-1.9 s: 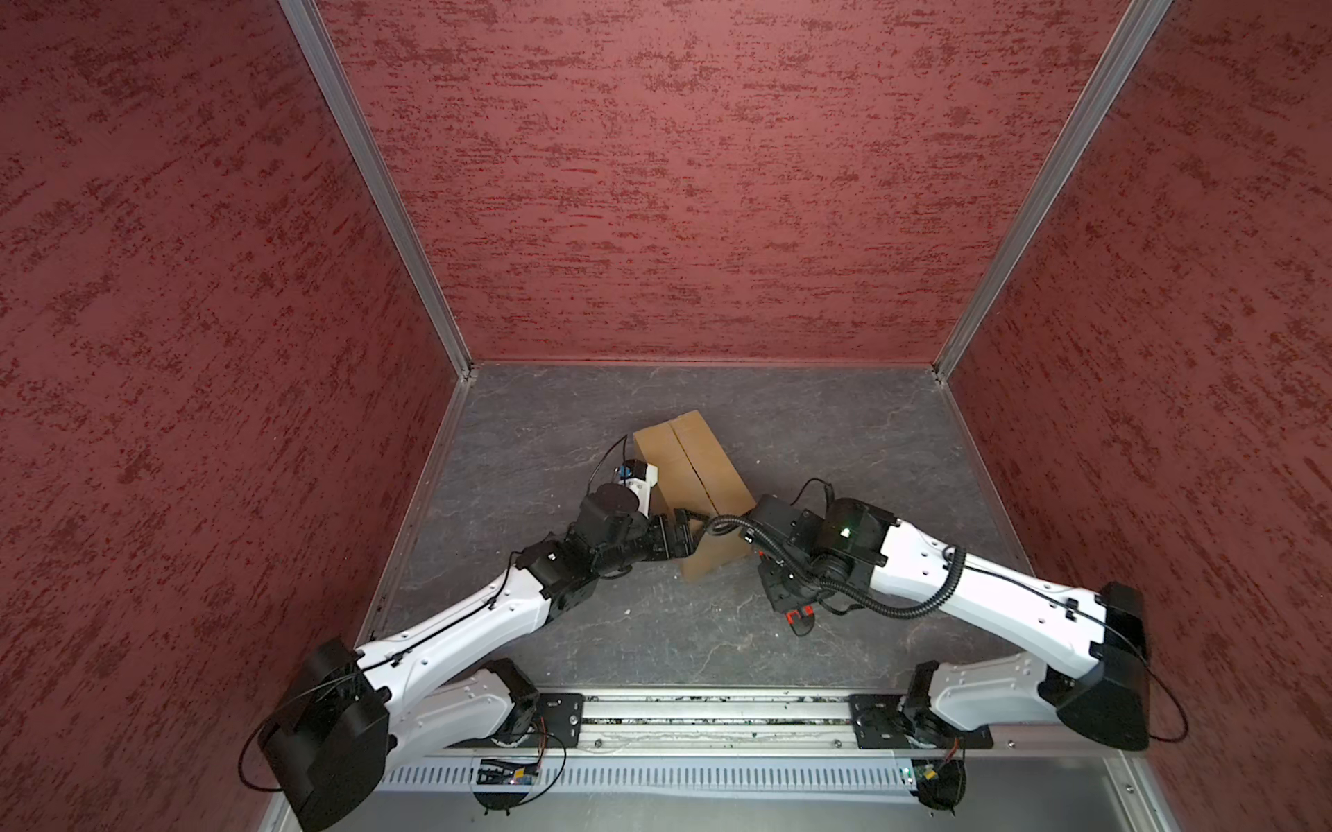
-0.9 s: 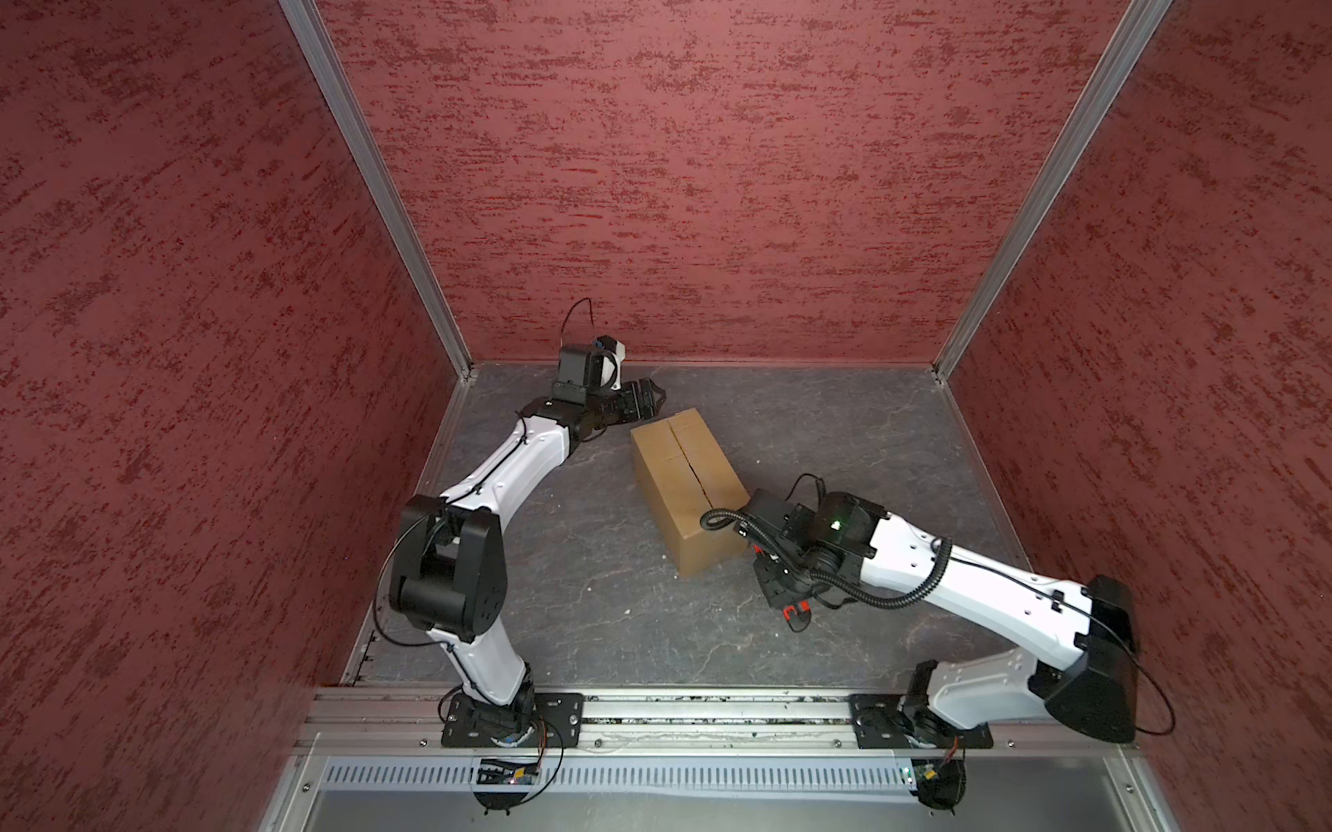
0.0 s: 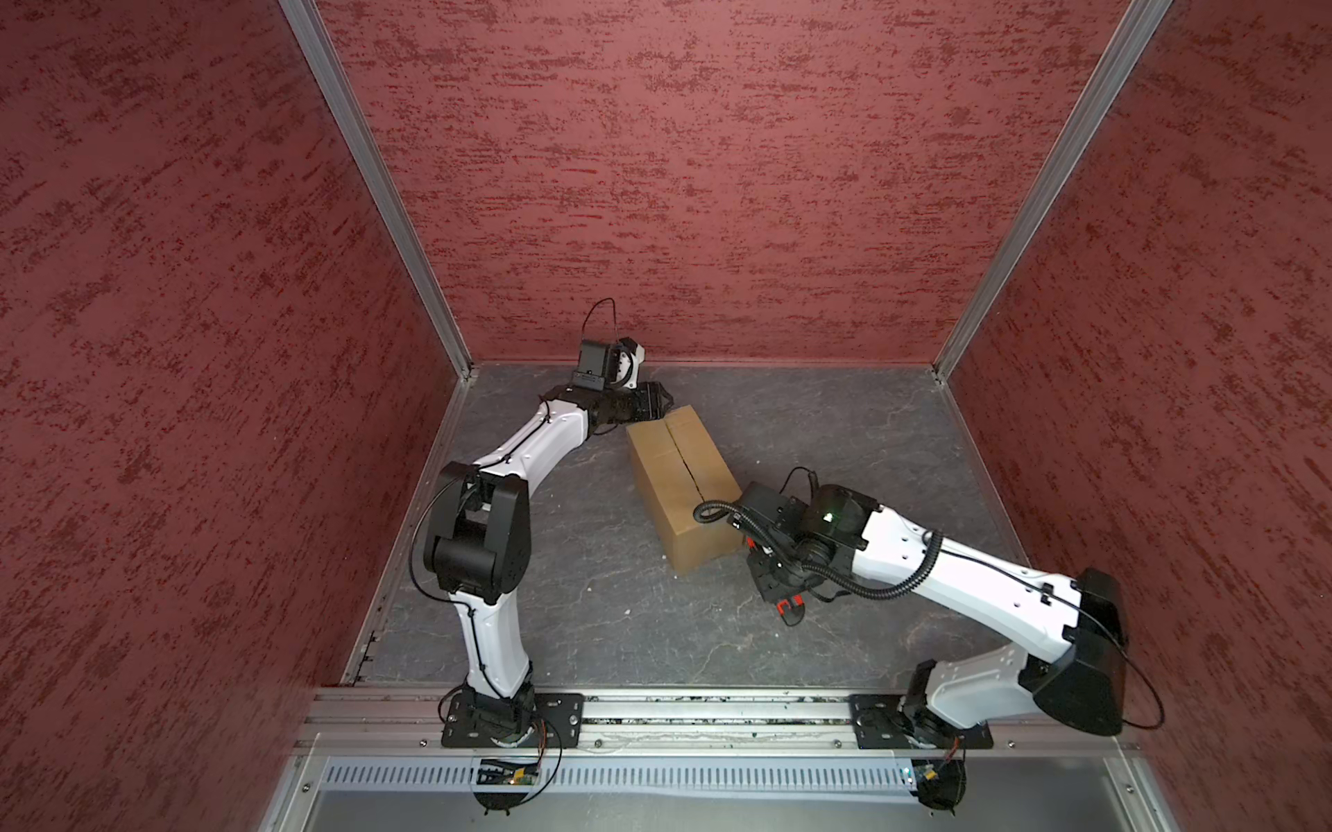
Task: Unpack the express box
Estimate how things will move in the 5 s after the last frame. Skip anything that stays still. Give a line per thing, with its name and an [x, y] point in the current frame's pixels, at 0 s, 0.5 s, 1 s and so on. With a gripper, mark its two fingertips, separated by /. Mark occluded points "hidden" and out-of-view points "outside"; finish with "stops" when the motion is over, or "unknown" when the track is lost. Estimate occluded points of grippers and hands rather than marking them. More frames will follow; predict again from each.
robot's left gripper: [648, 404]/[672, 401] [650, 405]/[673, 402] [653, 406]/[675, 403] [655, 405]/[677, 402] [656, 407]/[678, 404] [651, 407]/[674, 402] [606, 399]/[630, 392] [636, 509]/[652, 507] [652, 537]/[669, 537] stops

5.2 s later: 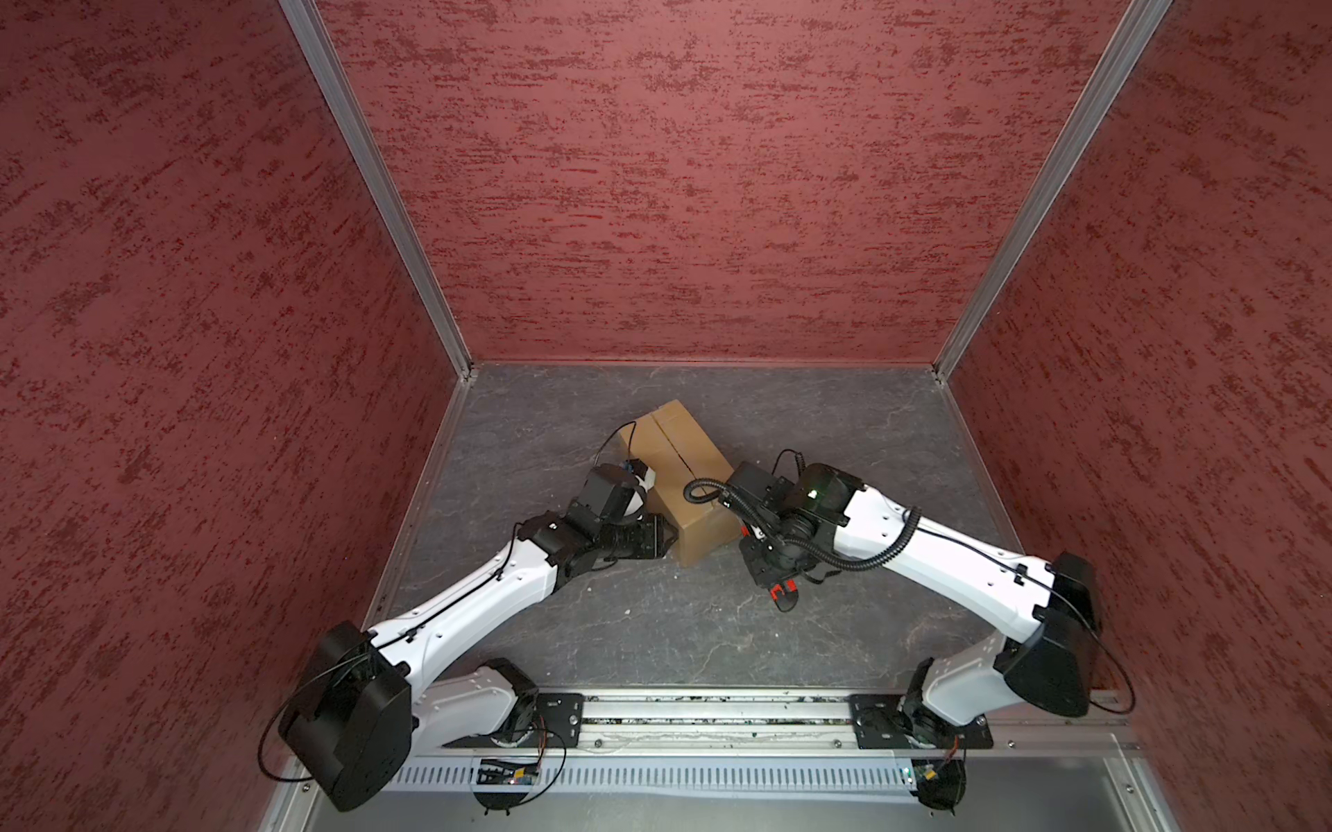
robot's left gripper: [661, 536]/[678, 536] [634, 496]/[653, 495] [636, 404]/[652, 401] [650, 391]/[664, 389] [659, 394]/[673, 393] [661, 395]/[675, 394] [662, 395]/[676, 394] [667, 398]/[681, 397] [614, 374]/[631, 371] [606, 481]/[621, 478] [636, 517]/[651, 515]

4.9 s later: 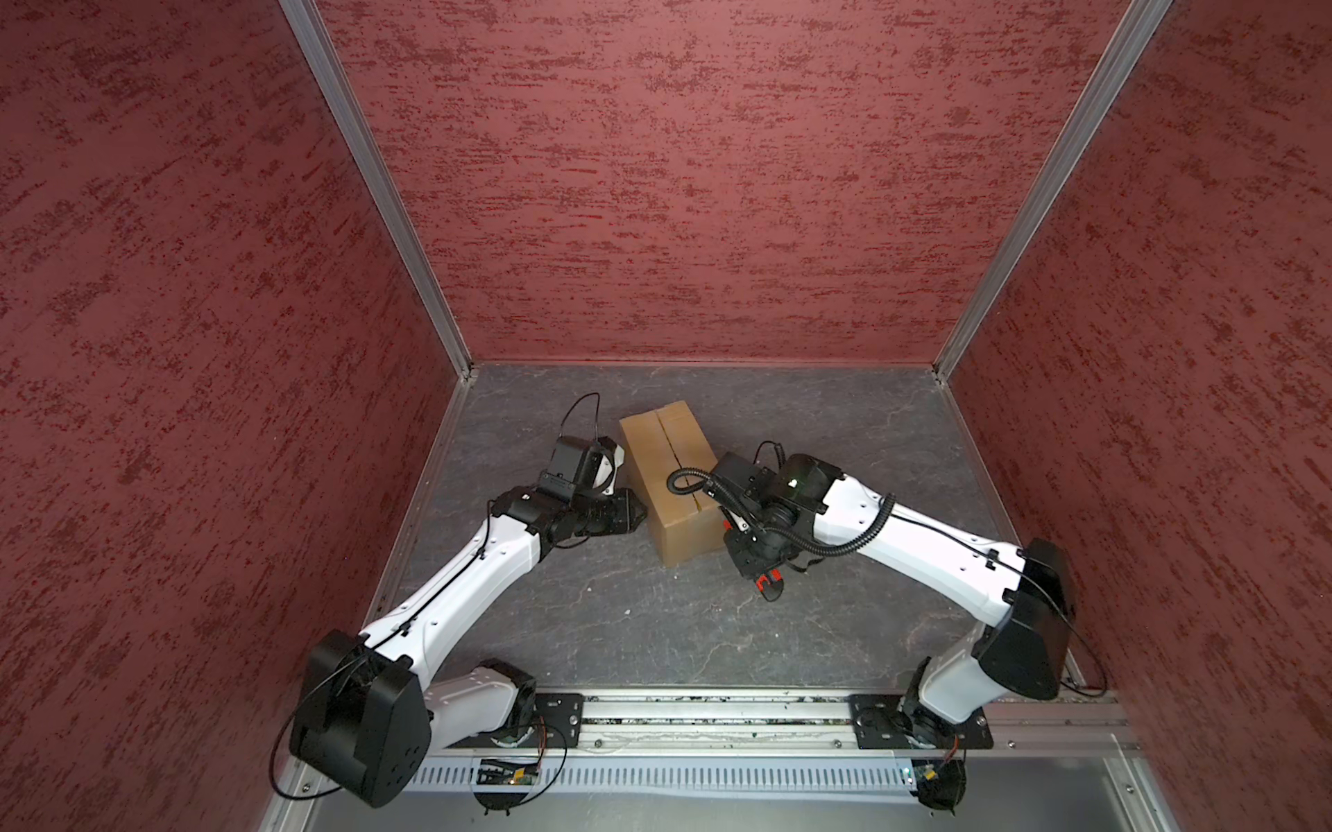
brown cardboard box: [674, 480] [676, 480] [679, 476] [684, 474] [690, 472] [695, 470] stops
red and black utility knife: [749, 557] [751, 555] [753, 553] [751, 553] [748, 552] [745, 551] [742, 549] [743, 551] [763, 573] [796, 572] [818, 538]
robot's left gripper: [631, 514]/[645, 512] [641, 520]/[656, 519] [647, 520]/[662, 519] [650, 515]/[665, 514] [653, 510]/[668, 508] [655, 508]/[670, 507] [661, 507]/[676, 505] [664, 507]/[680, 505] [656, 497]/[674, 494] [634, 488]/[652, 484] [620, 492]/[639, 488]
robot's right gripper: [743, 566]/[762, 557] [743, 566]/[762, 557] [744, 564]/[763, 555] [743, 565]/[762, 556] [742, 565]/[761, 555] [737, 563]/[756, 553] [734, 562]/[753, 553] [733, 563]/[752, 553] [754, 582]/[772, 573] [786, 594]/[805, 587] [808, 532]/[827, 531]

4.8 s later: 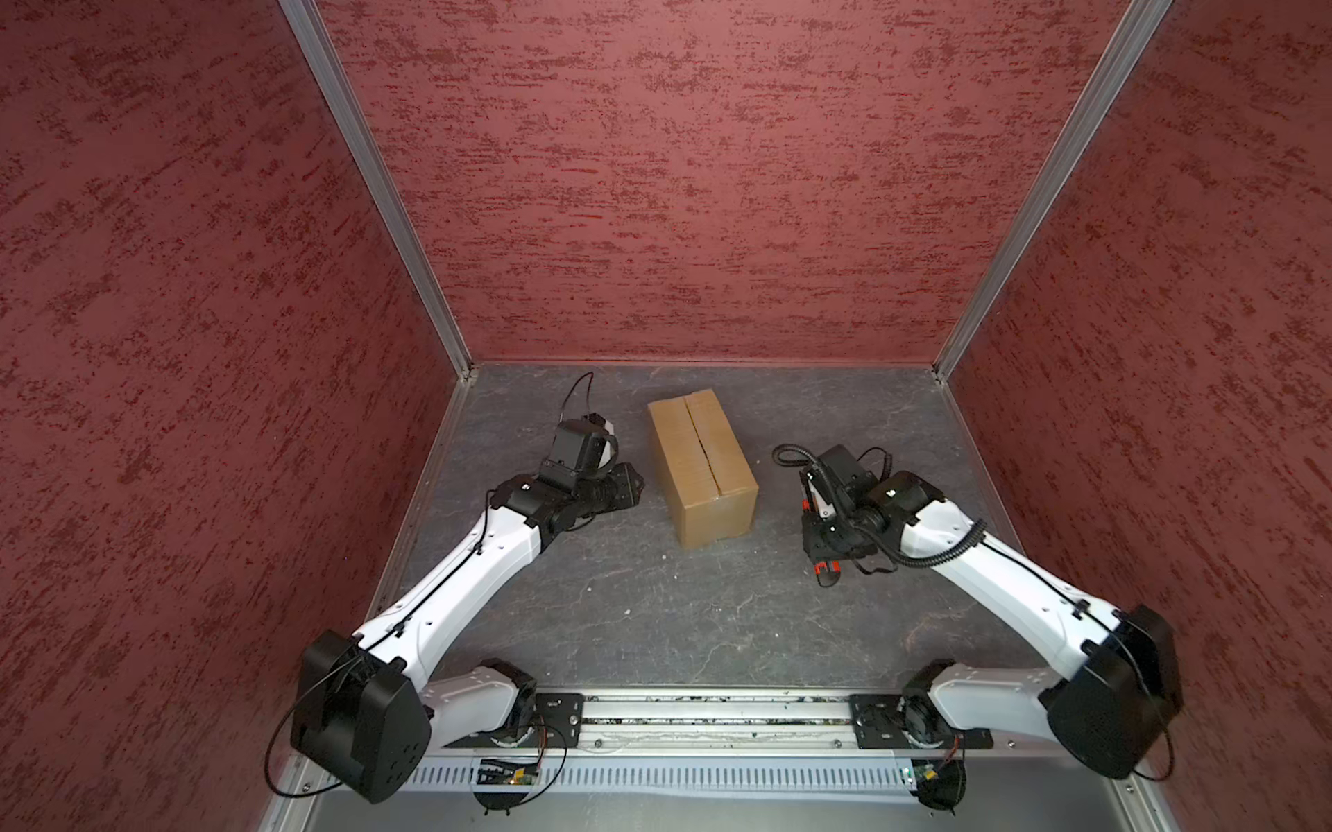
robot's left gripper: [624, 487]/[643, 483] [618, 494]/[637, 489] [618, 495]/[637, 490] [617, 495]/[636, 490] [611, 483]/[629, 478] [626, 446]/[642, 441] [646, 423]/[660, 418] [660, 420]/[675, 415] [604, 398]/[620, 391] [609, 467]/[629, 463] [604, 508]/[624, 505]
robot's right gripper: [804, 548]/[824, 547] [811, 529]/[829, 529] [813, 533]/[830, 534] [807, 529]/[832, 529] [812, 510]/[836, 512] [775, 498]/[788, 498] [731, 503]/[744, 502] [678, 521]/[691, 518] [732, 497]/[748, 495] [801, 437]/[818, 438] [776, 434]/[790, 435]

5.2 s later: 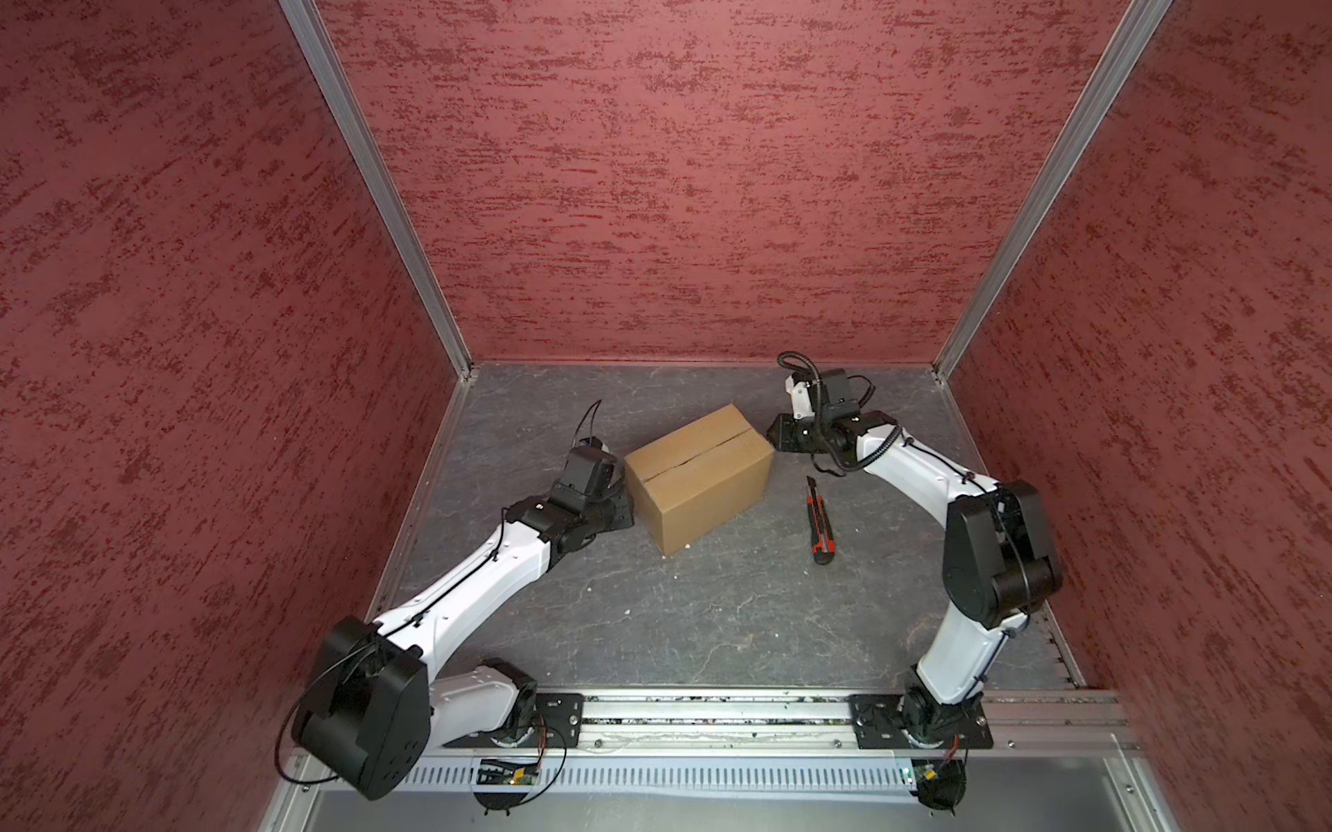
brown cardboard box: [699, 478] [701, 483] [701, 487] [699, 495] [697, 495] [698, 495] [700, 499] [702, 508] [705, 516] stops
robot's left gripper: [612, 506]/[632, 503] [616, 499]/[635, 495] [614, 490]/[632, 485] [607, 465]/[624, 459] [581, 473]/[599, 466] [608, 532]/[628, 528] [627, 526]/[646, 521] [638, 509]/[657, 505] [636, 507]/[655, 503] [615, 500]/[642, 493] [600, 502]/[644, 489]
robot's right gripper: [768, 433]/[782, 434] [757, 444]/[770, 444] [758, 477]/[772, 477] [770, 491]/[787, 491] [782, 444]/[800, 444] [759, 431]/[775, 430] [749, 455]/[763, 453] [732, 487]/[747, 484] [750, 493]/[772, 492] [785, 494]/[813, 496] [796, 513]/[823, 516]

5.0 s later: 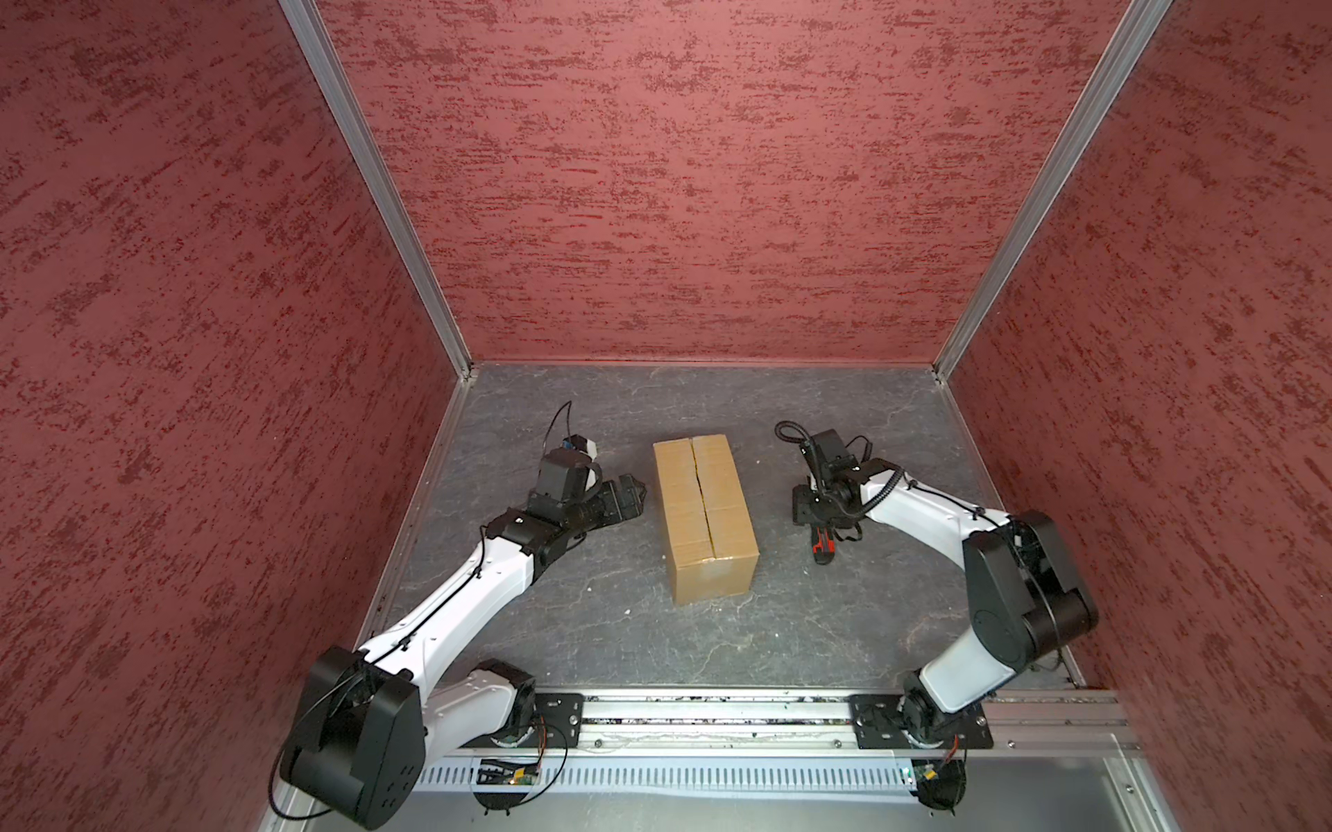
red and black utility knife: [820, 522] [820, 522] [816, 520] [828, 495] [803, 485] [798, 463] stops
robot's left gripper: [600, 502]/[644, 489] [600, 497]/[644, 484] [601, 483]/[646, 471] [658, 444]/[703, 442] [732, 449]/[769, 451] [764, 448]/[793, 446] [789, 446]/[805, 443] stops
robot's right gripper: [796, 513]/[823, 516] [804, 524]/[831, 528] [811, 531]/[823, 533] [819, 507]/[836, 509] [799, 498]/[817, 498] [789, 479]/[806, 478] [782, 479]/[799, 478] [780, 477]/[797, 476] stops

